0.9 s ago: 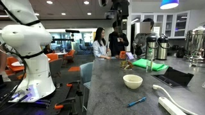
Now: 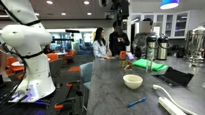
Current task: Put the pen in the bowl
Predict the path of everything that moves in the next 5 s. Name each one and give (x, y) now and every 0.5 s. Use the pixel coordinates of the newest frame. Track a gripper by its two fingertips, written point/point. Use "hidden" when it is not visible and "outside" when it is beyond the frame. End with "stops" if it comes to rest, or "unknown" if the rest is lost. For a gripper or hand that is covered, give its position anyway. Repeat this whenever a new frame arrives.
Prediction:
blue pen: (137, 102) (137, 102) (137, 102) (137, 102) (137, 102) (137, 102) (137, 102) (137, 102) (137, 102) (136, 101) (138, 94)
gripper: (125, 30)/(121, 33) (143, 37)/(132, 40) (146, 58)/(133, 56) (146, 79)/(133, 73) (143, 89)/(131, 82) (145, 94)/(133, 86) (148, 99)/(135, 90) (147, 101)/(135, 93) (144, 102)/(136, 96) (142, 101)/(140, 99) (145, 96)/(143, 95)

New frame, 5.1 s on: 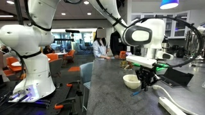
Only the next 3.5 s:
blue pen: (139, 92) (138, 73) (133, 68) (132, 69) (132, 72) (133, 75) (133, 77) (134, 78)
gripper: (146, 91)/(143, 90) (144, 72)/(142, 71) (137, 67)/(135, 67) (135, 67)/(133, 67) (136, 71)/(134, 70) (136, 71)/(134, 71) (139, 72)/(133, 70) (144, 69)/(132, 66)

